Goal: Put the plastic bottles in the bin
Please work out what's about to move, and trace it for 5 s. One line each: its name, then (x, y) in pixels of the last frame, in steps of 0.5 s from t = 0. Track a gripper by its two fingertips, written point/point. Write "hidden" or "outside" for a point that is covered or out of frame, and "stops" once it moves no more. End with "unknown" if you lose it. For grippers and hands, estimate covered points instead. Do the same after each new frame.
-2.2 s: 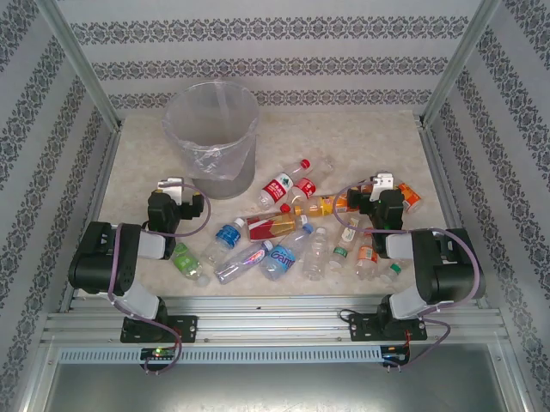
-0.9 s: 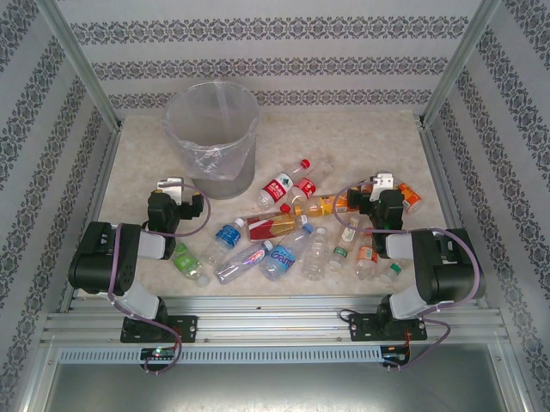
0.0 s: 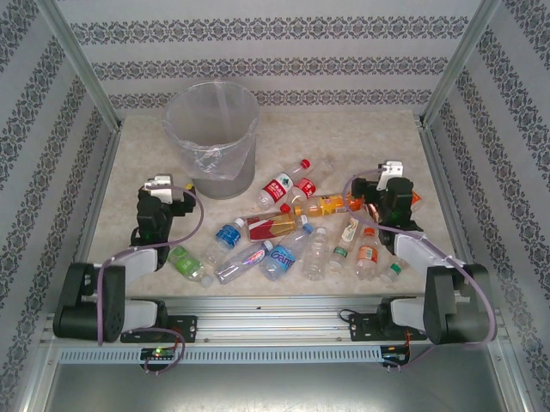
brown coffee bottle: (372, 205) (372, 205) (372, 205) (372, 205) (372, 205) (372, 206) (372, 206) (372, 207) (373, 203) (371, 185) (356, 164)
robot's left gripper: (156, 185)/(187, 185) (185, 173)/(218, 178) (254, 164)/(281, 181) (290, 178)/(309, 202) (293, 198)/(310, 223) (292, 197)/(310, 223) (292, 198)/(310, 223) (292, 198)/(309, 224) (292, 198)/(309, 224) (283, 190)/(303, 217) (280, 186)/(303, 208)
robot's right gripper: (360, 176)/(391, 178) (369, 179)/(399, 188) (361, 190)/(388, 201) (361, 188)/(387, 200) (357, 188)/(383, 197) (356, 188)/(381, 196) (359, 187)/(382, 193) (361, 190)/(382, 195) (364, 187)/(381, 191) (365, 160)/(383, 161) (351, 134)/(368, 137)

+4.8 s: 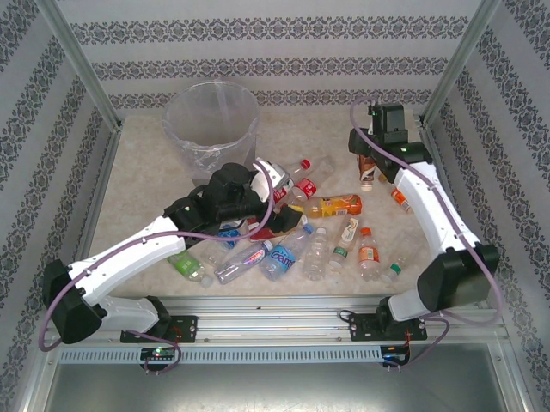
brown coffee bottle: (367, 166) (335, 166) (309, 170) (301, 171) (299, 171) (297, 170) (272, 134) (252, 112) (238, 103) (231, 113) (226, 127)
robot's left gripper: (279, 185)/(301, 210) (283, 187)/(307, 207) (289, 185)/(308, 201) (298, 192)/(308, 200) (300, 193)/(305, 198) (296, 192)/(302, 198) (275, 162)/(284, 168) (238, 131)/(249, 134) (227, 124)/(237, 127) (209, 135)/(219, 137) (210, 142)/(222, 145)
robot's right gripper: (358, 138)/(377, 140) (329, 141)/(344, 146) (305, 148)/(316, 153) (299, 150)/(309, 154) (298, 152)/(312, 158) (315, 176)/(332, 176) (331, 199)/(356, 190) (341, 209)/(368, 198) (338, 218)/(365, 208) stops

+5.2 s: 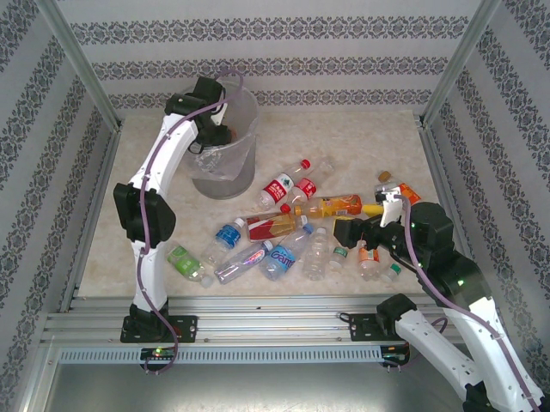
orange-label bottle with gold cap: (401, 191) (401, 191) (401, 191) hidden hidden (399, 192) (398, 193) (393, 192) (387, 192) (387, 193) (382, 189)
robot's left gripper: (209, 143)/(223, 145) (207, 143)/(224, 146) (201, 118)/(221, 120) (245, 139)/(263, 147) (282, 184)/(300, 200) (290, 192)/(307, 212) stops
robot's right gripper: (334, 218)/(361, 208) (335, 217)/(362, 208) (339, 210)/(368, 206) (349, 186)/(379, 193) (368, 177)/(399, 184) (375, 176)/(405, 180) (385, 182)/(415, 187) (381, 184)/(405, 189) (378, 188)/(399, 191) (379, 190)/(397, 194) (378, 189)/(394, 193)

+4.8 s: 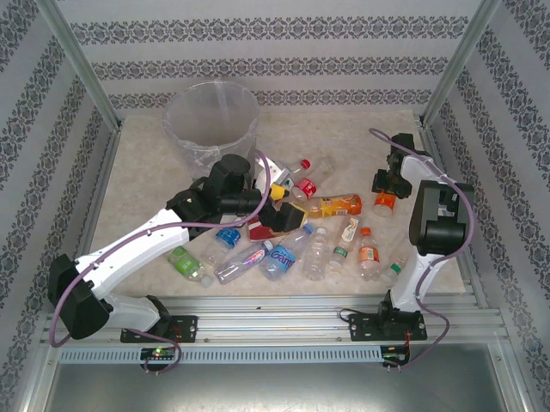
orange-label bottle with gold cap: (387, 193) (374, 183) (349, 179) (322, 185) (309, 194) (309, 197) (306, 190) (274, 142) (245, 107) (223, 116) (219, 127)
robot's left gripper: (290, 194)/(307, 214) (290, 194)/(309, 213) (290, 184)/(310, 196) (290, 174)/(313, 178) (297, 173)/(316, 174) (304, 179)/(315, 179) (301, 174)/(311, 174) (275, 131)/(286, 131) (231, 84)/(246, 86) (212, 98)/(226, 102) (210, 123)/(223, 128)
robot's right gripper: (379, 190)/(396, 193) (374, 180)/(390, 184) (346, 169)/(360, 173) (312, 185)/(323, 183) (305, 192)/(315, 188) (304, 196)/(315, 191) (299, 201)/(316, 193) (310, 213)/(331, 200) (331, 231)/(352, 215) (336, 237)/(358, 222) (334, 236)/(356, 222)

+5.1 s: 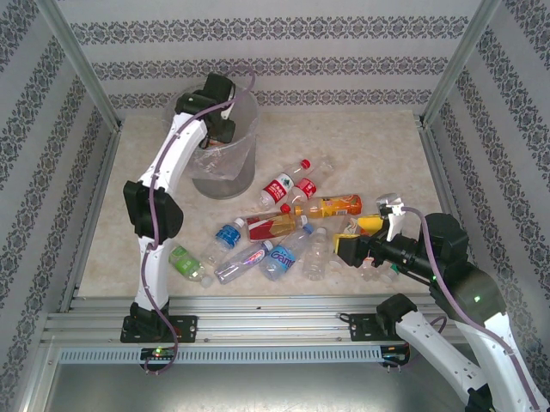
clear bottle with orange cap: (369, 254) (369, 254) (369, 254) (369, 254) (369, 254) (369, 254) (369, 254) (368, 254) (364, 253) (358, 239) (351, 221)
robot's left gripper: (211, 131)/(224, 135) (212, 154)/(226, 159) (208, 147)/(229, 154) (201, 123)/(226, 128) (212, 131)/(238, 135) (271, 172)/(289, 183) (282, 185)/(297, 200) (281, 184)/(296, 199) (280, 184)/(296, 199) (280, 184)/(296, 198) (283, 185)/(300, 195)
robot's right gripper: (334, 236)/(356, 222) (333, 237)/(355, 223) (332, 236)/(355, 223) (334, 231)/(359, 220) (341, 217)/(369, 214) (346, 227)/(374, 232) (354, 249)/(379, 256) (358, 250)/(382, 259) (354, 253)/(376, 260) (357, 247)/(374, 254) (337, 219)/(350, 222)

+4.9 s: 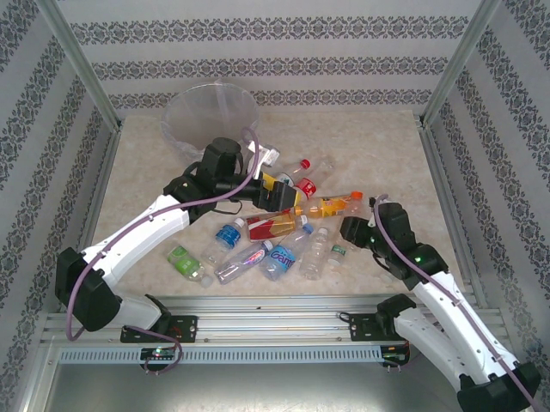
clear bottle with orange cap: (355, 222) (336, 214) (317, 206) (302, 200) (302, 199) (298, 189) (281, 156) (250, 112) (223, 107) (224, 121) (221, 135)
robot's left gripper: (282, 186)/(300, 196) (289, 186)/(306, 190) (295, 191)/(310, 191) (299, 194)/(310, 193) (300, 193)/(309, 193) (295, 189)/(305, 191) (279, 138)/(292, 145) (243, 92)/(261, 99) (213, 99)/(230, 105) (218, 118)/(234, 124) (215, 136)/(230, 142)
robot's right gripper: (345, 224)/(359, 227) (305, 213)/(316, 211) (296, 209)/(307, 206) (294, 206)/(306, 203) (292, 206)/(308, 202) (306, 226)/(328, 215) (321, 233)/(343, 218) (327, 235)/(351, 220) stops

